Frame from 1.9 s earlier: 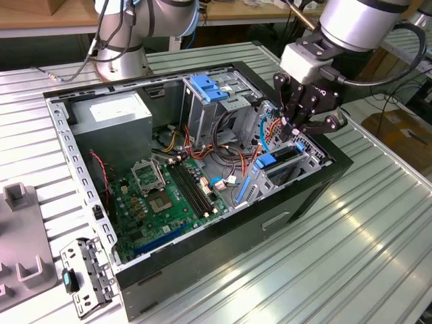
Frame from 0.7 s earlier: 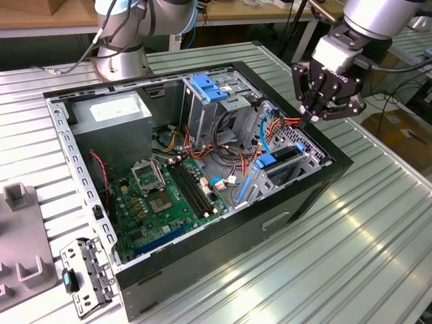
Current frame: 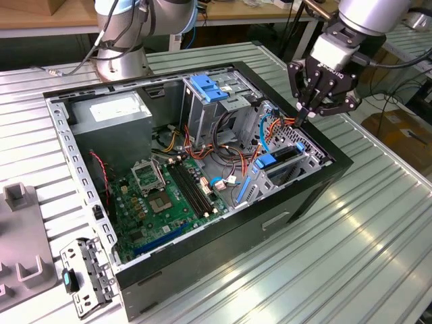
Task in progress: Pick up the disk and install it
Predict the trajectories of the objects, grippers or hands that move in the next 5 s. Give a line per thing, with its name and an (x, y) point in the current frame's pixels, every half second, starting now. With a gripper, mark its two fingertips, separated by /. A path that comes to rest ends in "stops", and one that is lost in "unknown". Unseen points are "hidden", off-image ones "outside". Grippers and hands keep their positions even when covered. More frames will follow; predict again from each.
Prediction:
black power connector with coloured wires: (298, 124) (303, 121) (306, 119) stops
gripper: (300, 120)/(300, 120) (306, 118)/(306, 118) (312, 114)/(312, 115) (312, 114)/(312, 114) (311, 113)/(315, 115) (309, 113)/(316, 116) (307, 112)/(318, 117) (304, 114)/(318, 119) (302, 116)/(316, 120) (302, 116)/(315, 120) (303, 118)/(313, 120)

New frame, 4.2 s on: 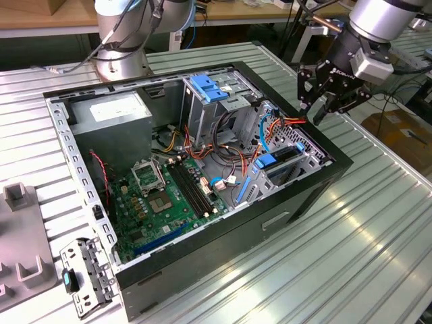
gripper: (302, 116)/(316, 120) (304, 117)/(313, 120) (305, 118)/(311, 120) (308, 116)/(311, 116) (306, 116)/(309, 117) (303, 117)/(306, 118) stops

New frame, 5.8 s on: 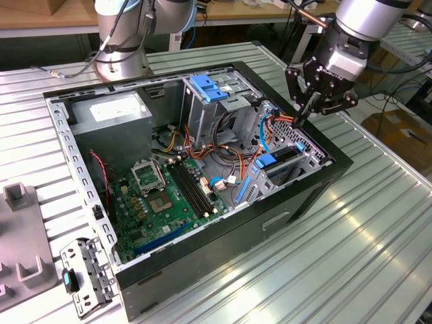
black power connector with coloured wires: (295, 123) (295, 123) (295, 123) (295, 123) (294, 123) (292, 125) (290, 126) (288, 128) (286, 130) (286, 133) (286, 136)
gripper: (298, 119)/(301, 120) (298, 119)/(301, 121) (298, 119)/(301, 121) (299, 119)/(302, 121) (297, 119)/(300, 121) (297, 120)/(299, 122) (293, 123)/(296, 125) (293, 124)/(295, 126) (289, 126)/(291, 129) (287, 129)/(290, 131) (289, 133)/(291, 135)

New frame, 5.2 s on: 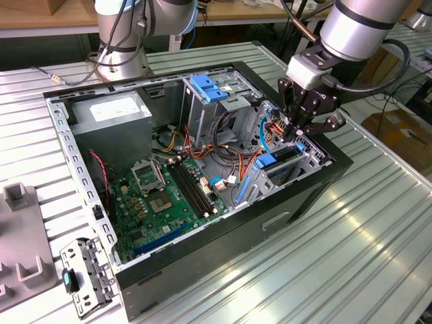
gripper: (289, 135)/(291, 137) (289, 137)/(291, 139) (288, 139)/(291, 141) (287, 139)/(290, 142) (288, 139)/(291, 142) (289, 140)/(291, 142) stops

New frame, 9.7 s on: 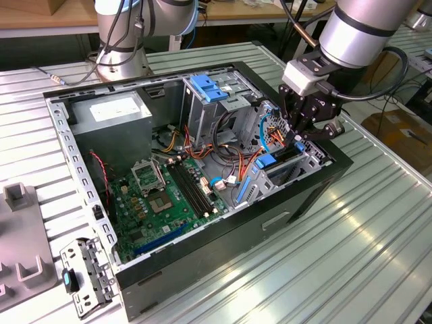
gripper: (290, 142)/(290, 142) (287, 143)/(287, 143) (287, 141)/(287, 141) (293, 128)/(293, 128) (289, 120)/(289, 121) (280, 111)/(280, 111) (277, 109)/(277, 109) stops

